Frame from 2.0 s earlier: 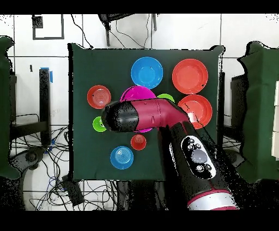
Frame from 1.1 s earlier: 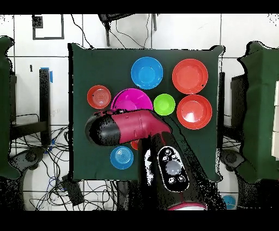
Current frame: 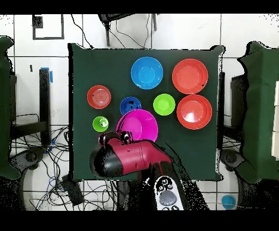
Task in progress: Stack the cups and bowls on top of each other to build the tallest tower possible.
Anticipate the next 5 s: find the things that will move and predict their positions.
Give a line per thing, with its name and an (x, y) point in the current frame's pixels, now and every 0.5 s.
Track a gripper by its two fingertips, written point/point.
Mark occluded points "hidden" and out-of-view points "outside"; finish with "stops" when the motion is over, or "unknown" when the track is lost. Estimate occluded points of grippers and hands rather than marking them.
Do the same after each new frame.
large magenta bowl: (137, 130) (141, 129) (140, 126) (132, 109) (129, 93) (126, 82) (126, 78) (133, 77) (144, 77) (148, 76) (146, 73)
gripper: (118, 130)/(118, 130) (121, 131)/(121, 131) (122, 129)/(122, 129) (115, 113)/(115, 113) (111, 95)/(111, 95) (107, 82)/(107, 82) (105, 76)/(105, 76) (111, 73)/(111, 73) (122, 71)/(122, 71) (129, 71)/(129, 71) (128, 69)/(128, 69)

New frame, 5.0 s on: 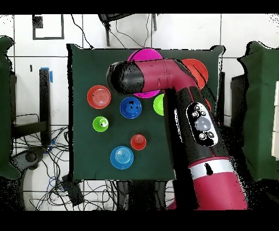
large magenta bowl: (146, 73) (147, 68) (148, 64) (147, 63) (147, 62) (147, 62) (149, 61) (159, 60) (168, 59) (164, 59) (153, 61)
gripper: (130, 62)/(130, 62) (130, 56)/(130, 56) (129, 57)/(129, 57) (128, 57)/(128, 57) (129, 57)/(129, 57) (131, 56)/(131, 56) (143, 53)/(143, 53) (150, 52)/(150, 52) (145, 53)/(145, 53) (135, 55)/(135, 55) (132, 57)/(132, 57)

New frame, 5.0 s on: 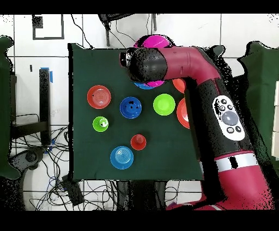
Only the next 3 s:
large magenta bowl: (153, 61) (150, 61) (150, 62) (150, 62) (114, 73) (103, 67) (103, 67)
large light blue bowl: (147, 73) (147, 73) (147, 73) (147, 73) (135, 74) (152, 87) (151, 75)
wide red cup: (99, 97) (99, 97) (99, 97) (99, 97) (99, 97) (92, 105) (92, 105)
gripper: (136, 55)/(136, 55) (132, 57)/(132, 57) (132, 57)/(132, 57) (131, 57)/(134, 57) (127, 57)/(137, 57) stops

